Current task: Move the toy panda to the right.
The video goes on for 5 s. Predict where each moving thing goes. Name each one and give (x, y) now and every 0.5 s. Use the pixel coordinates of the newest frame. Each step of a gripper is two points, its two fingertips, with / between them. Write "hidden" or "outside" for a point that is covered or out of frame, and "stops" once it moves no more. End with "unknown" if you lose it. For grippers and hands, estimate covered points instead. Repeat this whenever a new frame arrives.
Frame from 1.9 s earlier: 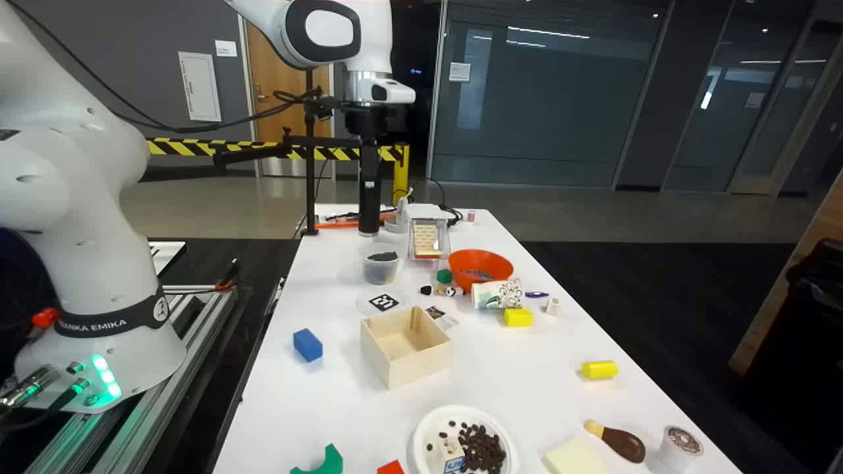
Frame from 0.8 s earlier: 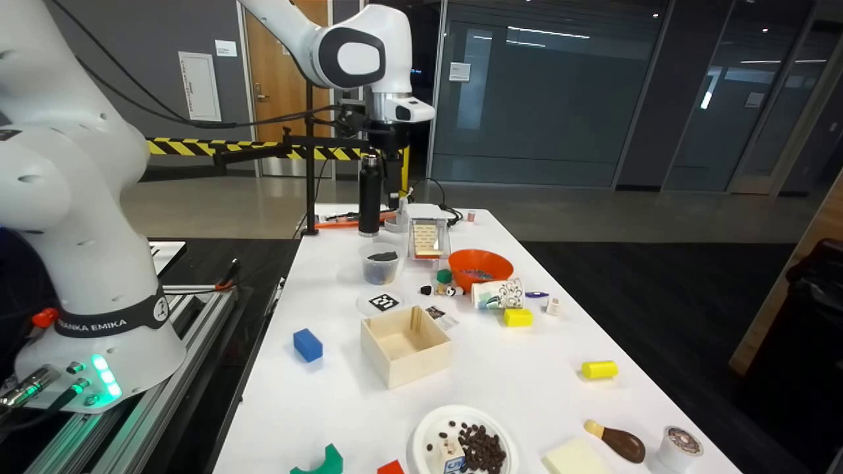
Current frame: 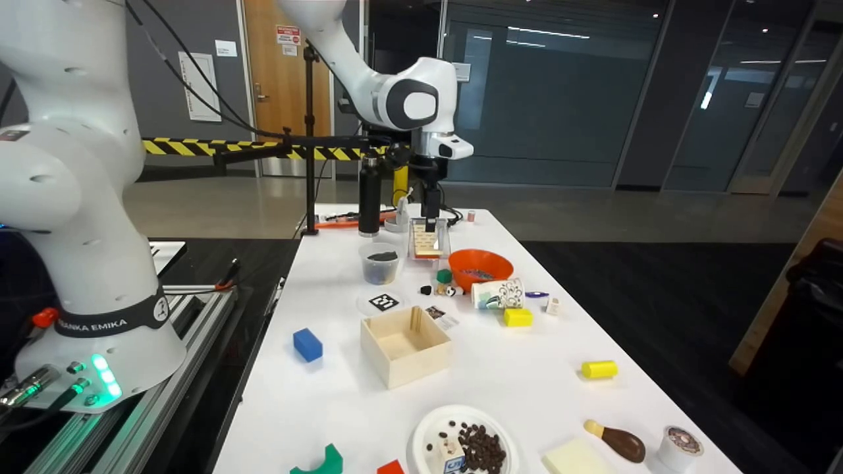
gripper: (431, 231)/(427, 217) (437, 247)/(432, 233) (439, 251)/(433, 236) (446, 270)/(435, 253) (441, 282)/(429, 261) (450, 282)/(438, 260) (455, 288)/(443, 266) (455, 293)/(442, 272) (453, 293)/(437, 274) (456, 290)/(440, 271) (460, 296)/(445, 277)

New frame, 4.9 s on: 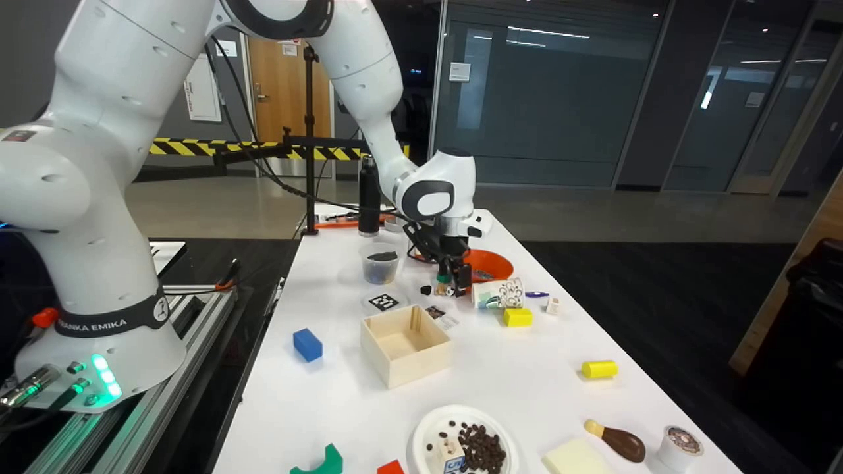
black and white toy panda: (452, 291) (452, 291) (452, 291) (452, 291) (452, 291) (452, 291) (453, 291) (454, 291) (453, 288) (467, 286) (481, 295)
gripper: (459, 295)/(444, 276) (459, 298)/(446, 281) (457, 294)/(445, 279) (459, 293)/(449, 281) (459, 295)/(449, 282) (456, 296)/(449, 286) (456, 294)/(452, 288) (457, 291)/(453, 286) (453, 291)/(449, 285) (466, 289)/(463, 282) (476, 294)/(475, 287)

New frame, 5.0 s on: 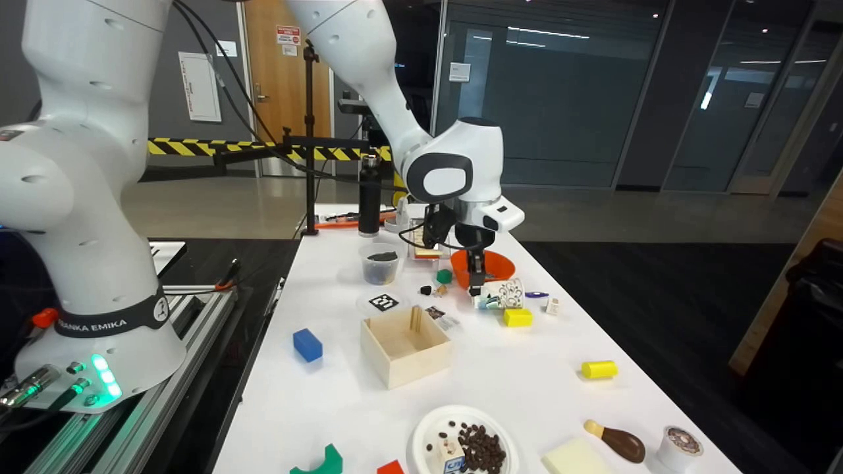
black and white toy panda: (481, 295) (492, 302) (503, 308) (514, 316) (514, 327) (512, 337) stops
gripper: (476, 294)/(475, 287) (490, 297)/(491, 290) (501, 301)/(504, 293) (507, 313)/(512, 306) (508, 326)/(513, 319) (504, 336)/(510, 329) (506, 340)/(514, 332) (509, 329)/(524, 309) (515, 287)/(524, 263) (467, 235)/(472, 225) (476, 193)/(468, 186)

